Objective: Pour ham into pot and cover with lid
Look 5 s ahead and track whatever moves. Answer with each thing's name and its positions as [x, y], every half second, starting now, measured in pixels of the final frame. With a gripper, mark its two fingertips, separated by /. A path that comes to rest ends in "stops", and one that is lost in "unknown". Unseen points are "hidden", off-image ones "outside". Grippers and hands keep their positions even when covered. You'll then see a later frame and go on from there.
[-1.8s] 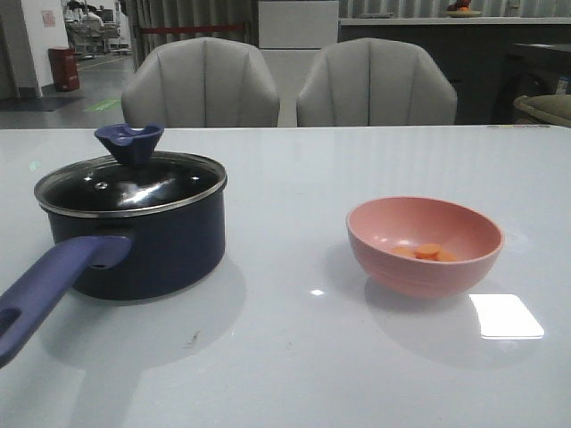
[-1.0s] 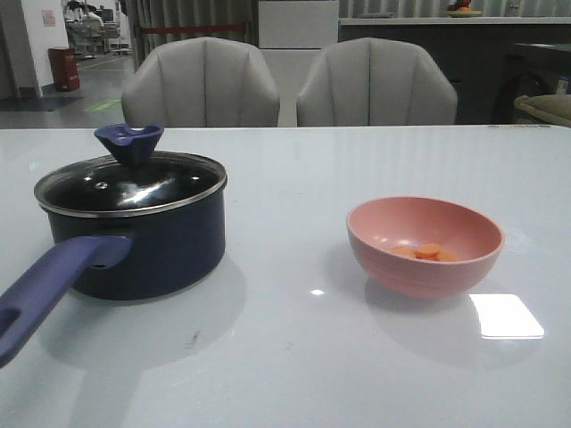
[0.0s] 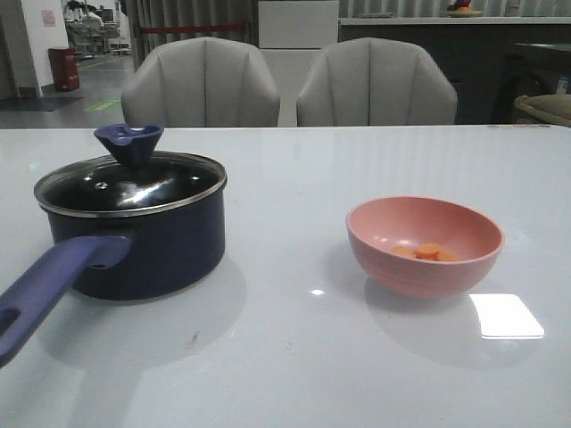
glass lid with blue knob: [130, 177] [130, 177] [130, 177] [130, 177] [130, 177] [130, 177] [130, 177] [98, 141] [64, 166] [32, 208] [7, 244]
left gripper: outside outside outside outside [72, 78]/[157, 83] [88, 124]/[171, 131] [98, 147]/[171, 153] [69, 111]/[135, 120] outside outside outside

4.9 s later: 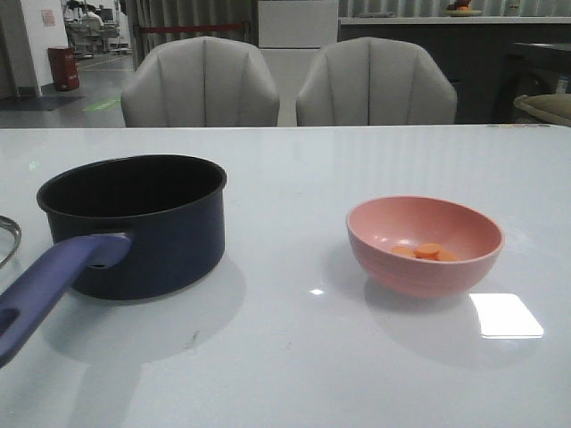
glass lid with blue knob: [7, 242] [7, 252] stops
pink bowl: [425, 246] [425, 246] [425, 246] [425, 246] [425, 246] [425, 246] [425, 246] [425, 246] [413, 222] [387, 163] [206, 52]
orange ham slices: [425, 256] [425, 256] [425, 256] [425, 256] [425, 256] [425, 256] [425, 256] [425, 256] [414, 232] [389, 174] [204, 74]
right gripper: outside outside outside outside outside outside outside outside [443, 205]/[489, 210] [427, 164]/[449, 166] [252, 47]/[274, 51]

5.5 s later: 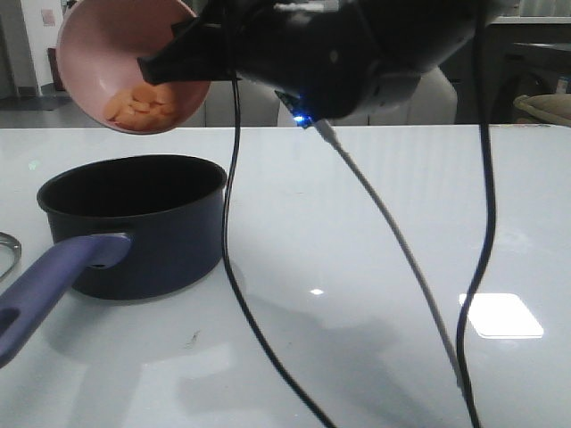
pink bowl: [134, 62] [122, 73] [114, 67] [241, 122] [369, 179] [421, 227] [417, 244] stops
right gripper: [145, 71]/[167, 74] [131, 101]/[153, 101] [118, 86]/[140, 88] [259, 131]/[282, 132] [401, 177]/[425, 178] [458, 228]/[489, 228] [471, 198]/[518, 200] outside outside outside outside

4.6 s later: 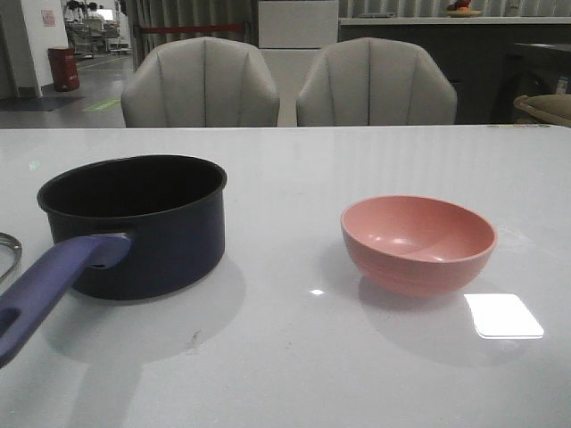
glass lid with blue knob: [7, 256] [7, 256] [7, 256] [7, 256] [7, 256] [8, 251] [9, 226] [65, 157] [112, 139] [127, 171] [129, 177]
left gripper: outside outside outside outside outside outside outside outside [77, 115]/[142, 121] [95, 147]/[159, 154] [98, 151]/[168, 159]

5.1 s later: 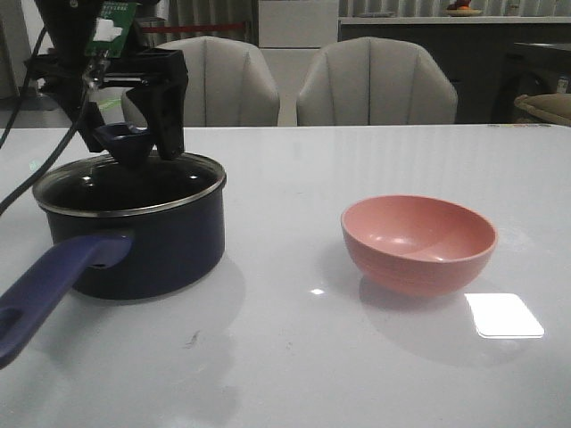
left gripper: [97, 151]/[170, 159] [83, 53]/[155, 56] outside outside outside outside outside outside outside outside outside

